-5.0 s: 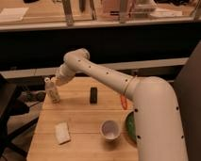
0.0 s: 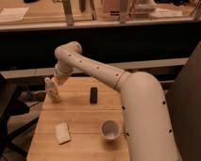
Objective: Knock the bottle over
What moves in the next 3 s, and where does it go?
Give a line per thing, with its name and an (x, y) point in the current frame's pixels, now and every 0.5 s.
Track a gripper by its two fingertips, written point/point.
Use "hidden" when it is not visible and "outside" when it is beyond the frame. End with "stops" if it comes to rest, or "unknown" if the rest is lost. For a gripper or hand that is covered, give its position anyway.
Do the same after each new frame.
clear plastic bottle with white cap: (52, 91) (52, 91) (52, 91) (52, 91) (52, 91) (52, 94) (51, 106)
robot's right gripper: (62, 84)/(60, 84) (63, 81)/(61, 82) (62, 80)/(61, 80) (61, 78)/(60, 78) (55, 78)/(54, 79) (50, 82)/(49, 83) (54, 87)/(53, 88)

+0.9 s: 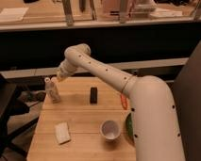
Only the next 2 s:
clear plastic bottle with white cap: (52, 91) (52, 91) (52, 91) (52, 93) (51, 103)
robot's right gripper: (62, 80)/(61, 81) (62, 78)/(61, 78) (56, 78)/(55, 79) (50, 81)/(49, 82) (53, 86)/(52, 87)

